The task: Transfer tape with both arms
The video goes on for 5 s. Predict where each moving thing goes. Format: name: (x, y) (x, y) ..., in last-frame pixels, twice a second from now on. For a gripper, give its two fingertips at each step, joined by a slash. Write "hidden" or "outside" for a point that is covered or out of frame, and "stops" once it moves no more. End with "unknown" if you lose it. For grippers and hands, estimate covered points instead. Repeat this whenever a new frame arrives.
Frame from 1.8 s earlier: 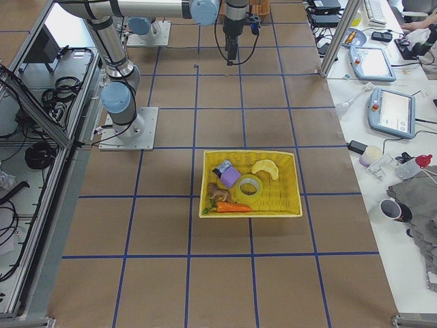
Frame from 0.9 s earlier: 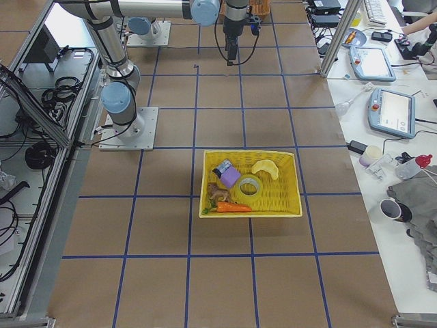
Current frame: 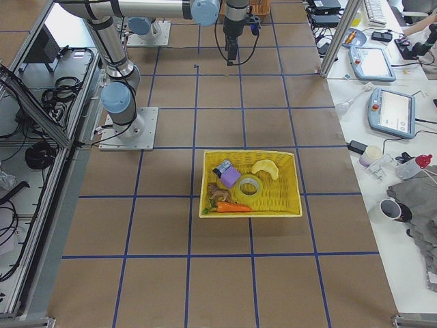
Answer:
yellow tape roll: (249, 188) (249, 188) (249, 188) (249, 188) (249, 188) (249, 188) (249, 188) (250, 188) (252, 181) (256, 159) (261, 136)
robot's right gripper: (228, 52)/(229, 65) (228, 52)/(230, 66) (228, 52)/(230, 66) (236, 69)/(240, 84) (243, 121)/(246, 139) (248, 159)/(249, 177) (245, 168)/(246, 186) (246, 170)/(246, 187) (246, 176)/(246, 184) (252, 172)/(253, 176) (260, 123)/(260, 127)

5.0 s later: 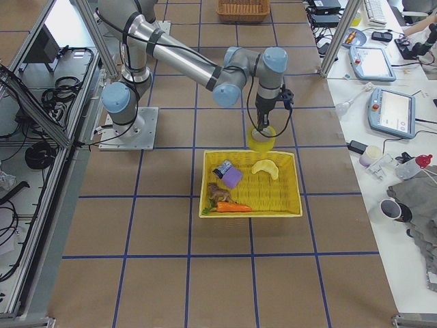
yellow tape roll: (261, 139) (260, 101) (259, 74) (258, 74) (257, 74) (257, 74) (257, 74) (258, 73) (259, 71) (260, 65) (260, 39)
robot's left gripper: outside outside outside outside outside (236, 3)/(240, 12) (243, 37)/(255, 43) (247, 61)/(260, 65) (248, 67)/(255, 70) (255, 60)/(258, 61) (258, 32)/(259, 34)
robot's right gripper: (260, 128)/(260, 131) (257, 80)/(256, 83) (260, 62)/(260, 64) (258, 63)/(258, 66) (260, 55)/(260, 65) (264, 56)/(265, 68) (247, 50)/(249, 63) (237, 48)/(238, 61) stops

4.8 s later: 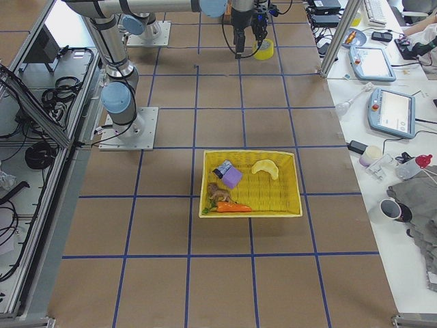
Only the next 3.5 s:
yellow tape roll: (264, 49) (257, 33) hidden hidden hidden hidden hidden hidden
robot's left gripper: (258, 43)/(260, 44) (252, 11)/(252, 13) outside outside outside outside outside outside

